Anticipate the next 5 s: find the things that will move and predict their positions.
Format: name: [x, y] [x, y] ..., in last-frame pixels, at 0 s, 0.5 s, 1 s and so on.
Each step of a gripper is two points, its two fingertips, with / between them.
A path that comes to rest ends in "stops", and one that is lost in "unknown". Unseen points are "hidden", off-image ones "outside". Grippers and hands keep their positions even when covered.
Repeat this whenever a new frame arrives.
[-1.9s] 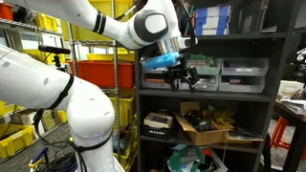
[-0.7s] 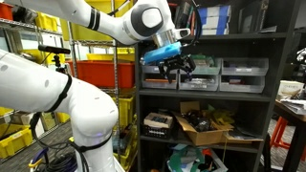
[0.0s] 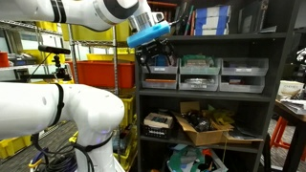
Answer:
gripper: [170, 66]/[152, 73] [166, 66]/[148, 72] [155, 55]/[139, 59] [145, 42]/[134, 49] [142, 37]/[131, 45] [144, 19]/[133, 29] outside/[134, 11] outside/[136, 7] [156, 6]/[142, 11] [154, 15]/[140, 15] [154, 15]/[140, 15]

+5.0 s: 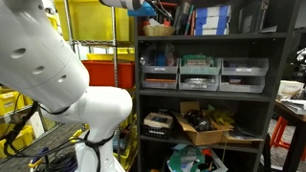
gripper: [154, 15]/[140, 15] [159, 14]/[145, 12] [171, 16]/[158, 12] [171, 28]/[160, 21] [169, 28]/[158, 22] [172, 26]/[160, 22] [173, 28]/[161, 25] [172, 29]/[160, 28] [172, 28]/[159, 28] [173, 26]/[161, 26] [173, 25]/[161, 26]

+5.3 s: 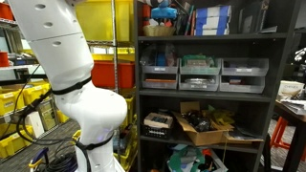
gripper: [172, 26]/[160, 25] [170, 26]/[163, 26] [171, 26]/[163, 25] [171, 26]/[163, 25] [172, 26]/[161, 25] [167, 22]/[155, 18] [174, 18]/[162, 14] [181, 29]/[170, 26] [180, 29]/[168, 26] [179, 29]/[168, 27] [176, 30]/[165, 28]

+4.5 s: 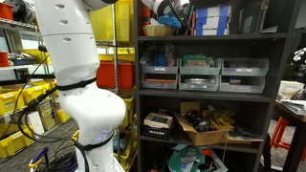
gripper: [179, 29]/[168, 26] [176, 31]/[166, 28] [171, 28]/[164, 27] [171, 29]/[164, 28] [174, 31]/[163, 30] [174, 30]/[162, 30] [173, 30]/[161, 30] [172, 28]/[160, 29] [171, 26]/[159, 28] [169, 26]/[163, 27] [169, 25]/[163, 26]

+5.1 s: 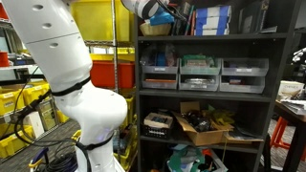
wicker basket: [155, 29] [156, 27] [161, 29] [165, 30] [169, 30] stops
gripper: [169, 24]/[163, 25] [168, 17]/[162, 17] [171, 17]/[164, 18] [179, 26]/[173, 26] [181, 27]/[173, 28] [183, 26]/[171, 27] [183, 24]/[171, 25] [184, 23]/[171, 25] [183, 26]/[174, 27] [180, 25]/[178, 25] [179, 23]/[179, 23]

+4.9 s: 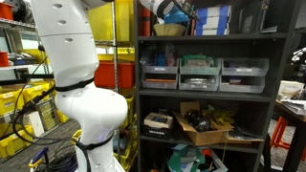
gripper: [179, 23]/[179, 23] [183, 21]/[180, 22] [188, 21]/[178, 22] [188, 22]/[176, 23] [187, 24]/[177, 24] [184, 25]/[179, 25] [187, 25]/[177, 25] [188, 25]/[177, 25] [186, 28]/[178, 27] [184, 26]/[179, 26] [183, 24]/[180, 24]

